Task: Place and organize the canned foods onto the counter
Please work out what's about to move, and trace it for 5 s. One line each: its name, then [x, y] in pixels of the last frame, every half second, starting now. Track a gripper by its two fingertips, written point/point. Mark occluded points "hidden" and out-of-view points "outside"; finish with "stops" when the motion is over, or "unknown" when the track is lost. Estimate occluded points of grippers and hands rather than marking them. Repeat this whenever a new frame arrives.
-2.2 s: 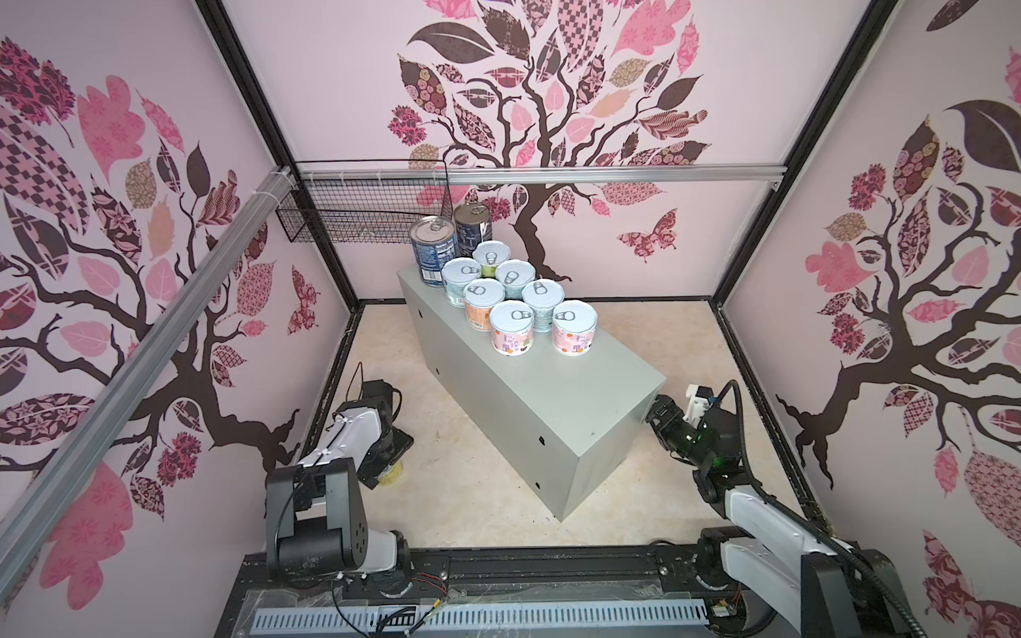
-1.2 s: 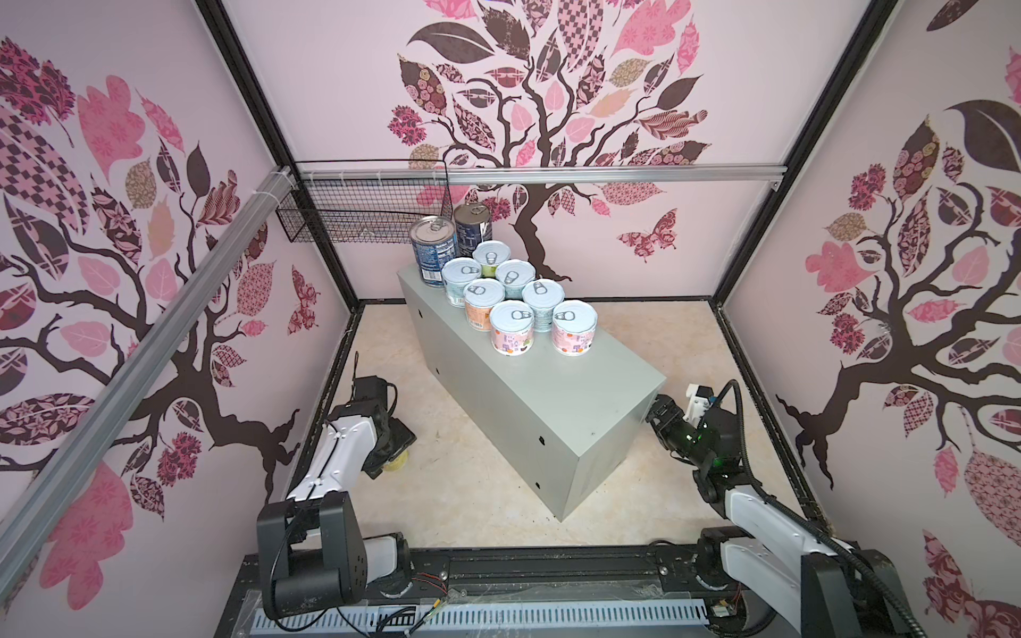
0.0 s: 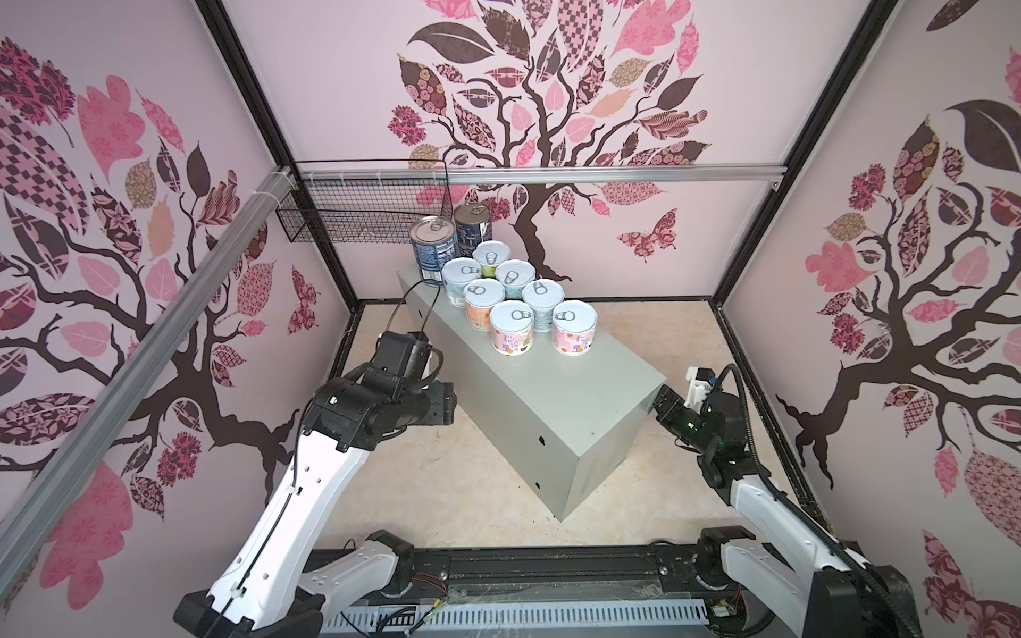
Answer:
yellow can: hidden hidden [474, 383] hidden hidden hidden hidden [541, 368] stops
robot's left gripper: [416, 401]/[452, 401] [432, 393]/[469, 405] [462, 377]/[499, 396] [497, 367]/[533, 388] [515, 359]/[551, 379] [520, 356]/[559, 378] [516, 351]/[564, 378] [495, 336]/[547, 362] [478, 380]/[504, 397] [514, 386]/[526, 392] [539, 387]/[550, 393]
robot's right gripper: [635, 384]/[652, 400] [636, 384]/[656, 399] [637, 386]/[658, 401] [638, 385]/[660, 399] [639, 385]/[661, 398] [638, 385]/[660, 398] [639, 385]/[661, 398] [651, 373]/[676, 385] [671, 349]/[697, 363] stops

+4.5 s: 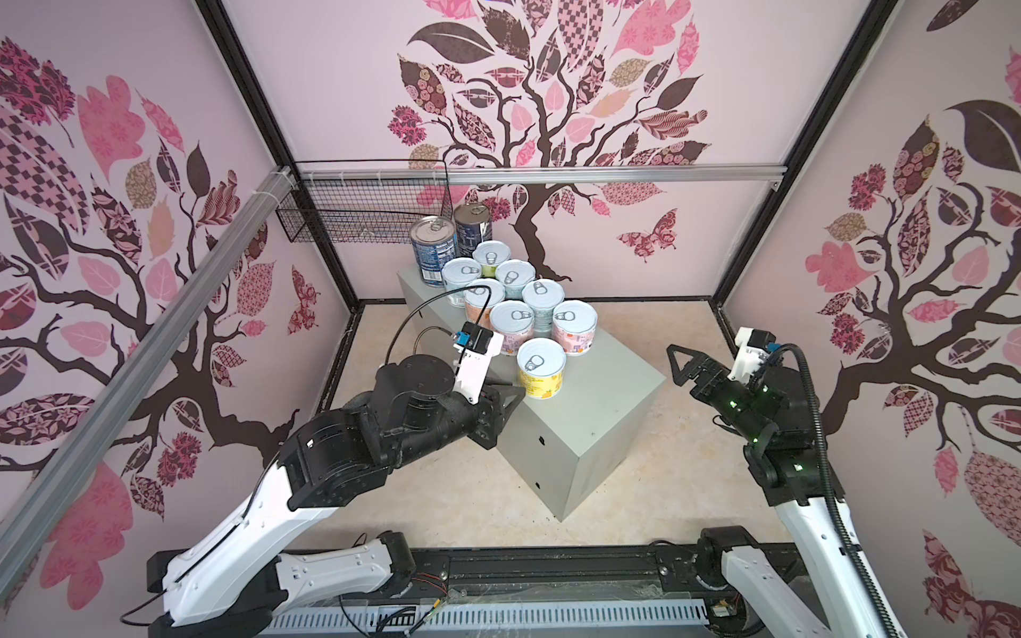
robot's left gripper: [514, 386]/[526, 392] [539, 387]/[550, 393] [541, 382]/[553, 387] [537, 376]/[549, 380] [534, 373]/[547, 378] [497, 366]/[521, 375] [418, 360]/[465, 366] [397, 378]/[439, 363] [370, 389]/[407, 366] [360, 393]/[398, 376] [380, 386]/[416, 377]
robot's right gripper: [669, 347]/[696, 361] [668, 347]/[694, 361] [669, 347]/[694, 360] [669, 349]/[695, 362] [670, 349]/[695, 362] [672, 348]/[698, 361] [675, 340]/[703, 357] [671, 357]/[705, 374] [673, 379]/[710, 393] stops

